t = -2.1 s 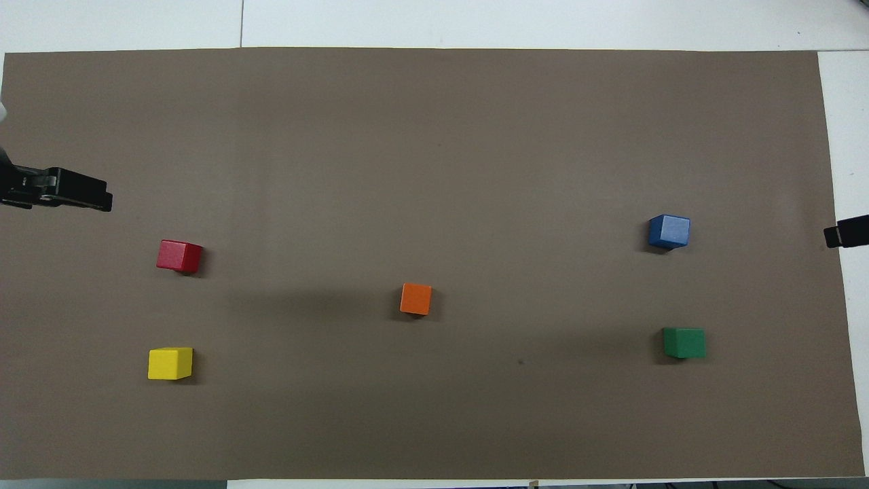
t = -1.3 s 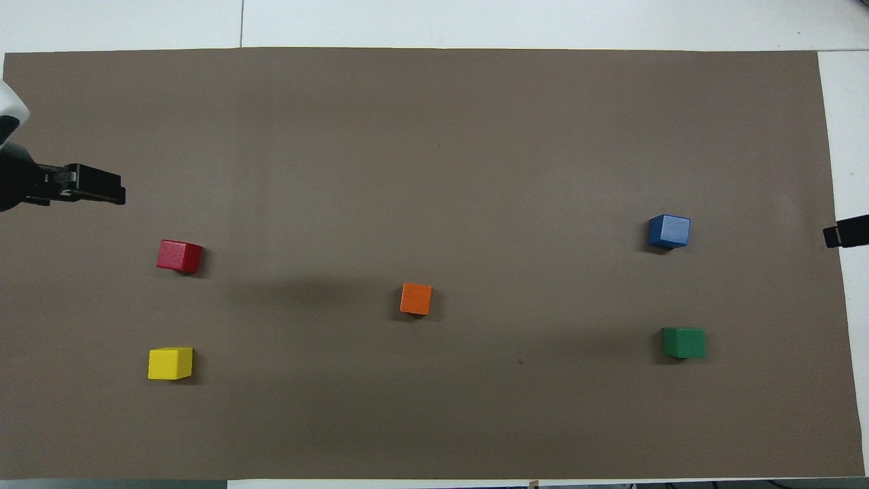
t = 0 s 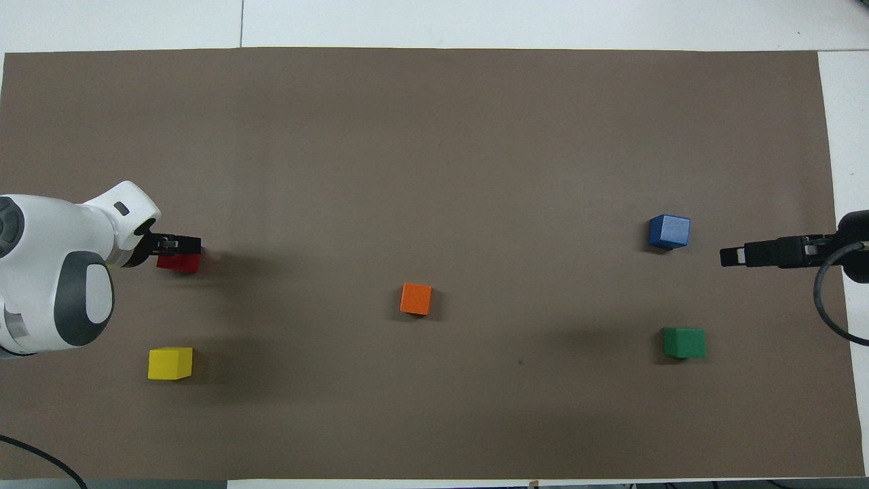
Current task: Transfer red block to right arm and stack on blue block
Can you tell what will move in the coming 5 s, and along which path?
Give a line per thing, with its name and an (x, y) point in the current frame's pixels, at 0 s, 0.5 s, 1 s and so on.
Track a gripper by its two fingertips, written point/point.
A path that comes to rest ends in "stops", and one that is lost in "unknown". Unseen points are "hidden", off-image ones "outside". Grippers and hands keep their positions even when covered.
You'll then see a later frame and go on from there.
red block: (179, 257) (183, 254) (216, 250) (362, 296) (431, 301) (441, 313) (437, 323) (436, 329) (433, 334) stops
robot's left gripper: (192, 245)/(143, 244) (194, 260)/(165, 260) (230, 230)/(199, 246) (390, 285)/(366, 324) (452, 269)/(445, 315) (444, 290)/(440, 334) (446, 297)/(442, 340) (444, 303)/(440, 346) (440, 308)/(436, 351) stops
robot's right gripper: (766, 255)/(722, 257) (692, 256)/(683, 260) (629, 260)/(641, 264) (570, 279)/(605, 283) (520, 312)/(561, 321) (481, 337)/(534, 351) (445, 333)/(498, 347) (424, 338)/(480, 354) (414, 340)/(472, 356) (410, 351)/(444, 363) (410, 352)/(444, 363)

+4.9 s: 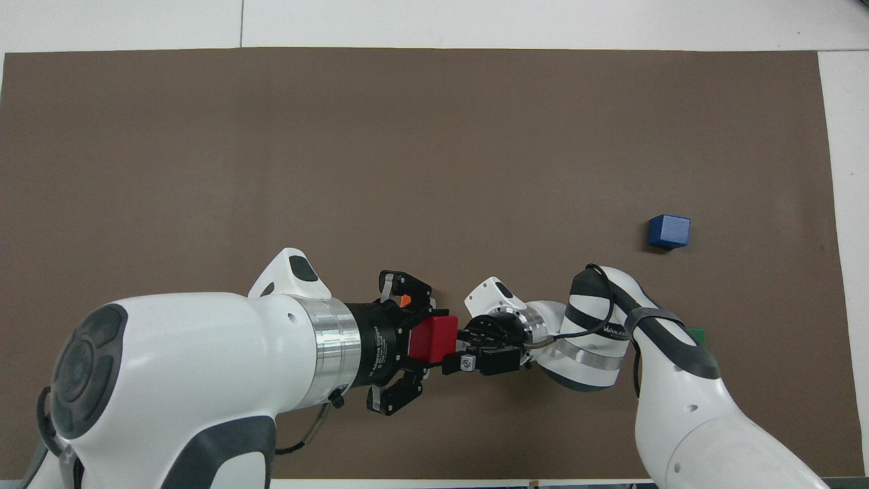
red block: (433, 338) (434, 334) (425, 310) (437, 289) (481, 277) (567, 268) (668, 258) (726, 227) (705, 208) (697, 216) (692, 219)
robot's left gripper: (442, 313)/(438, 356) (443, 302)/(435, 378) (402, 280)/(395, 354) (287, 236)/(274, 307) (198, 233)/(160, 286) (152, 234)/(81, 253) (148, 196)/(73, 202) (169, 205)/(98, 211) (171, 224)/(97, 230) (158, 202)/(87, 210) (165, 202)/(92, 209)
robot's right gripper: (410, 352)/(444, 363) (411, 349)/(445, 361) (411, 325)/(440, 335) (415, 305)/(437, 314) (465, 289)/(476, 297) (583, 294)/(580, 305) (682, 275)/(660, 282) (747, 243)/(711, 247) (722, 224)/(688, 224) (708, 231)/(676, 231) (702, 234)/(670, 232)

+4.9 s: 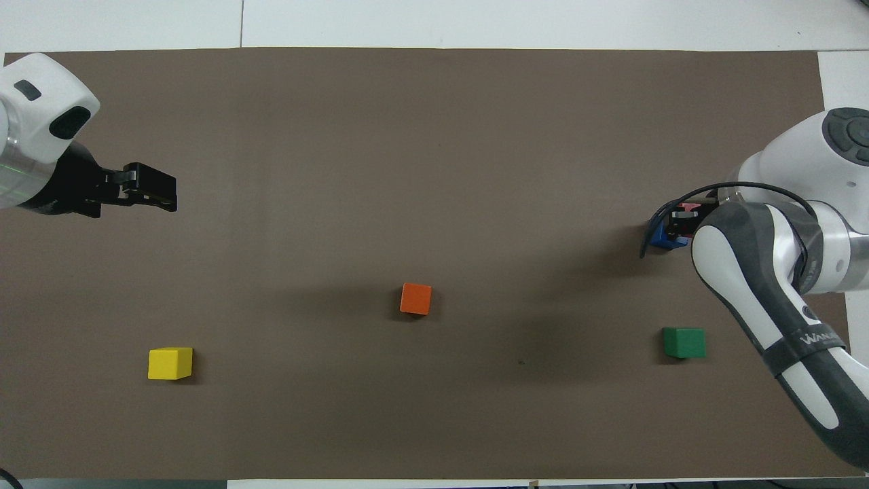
robot's right gripper: (702, 234)/(670, 232) (699, 236)/(668, 233) (697, 239)/(666, 235) (696, 240)/(665, 236) (699, 241)/(666, 236) (715, 238)/(662, 230) (765, 207)/(703, 205) (839, 197)/(766, 203) outside/(801, 224) outside/(808, 212) outside/(824, 232)

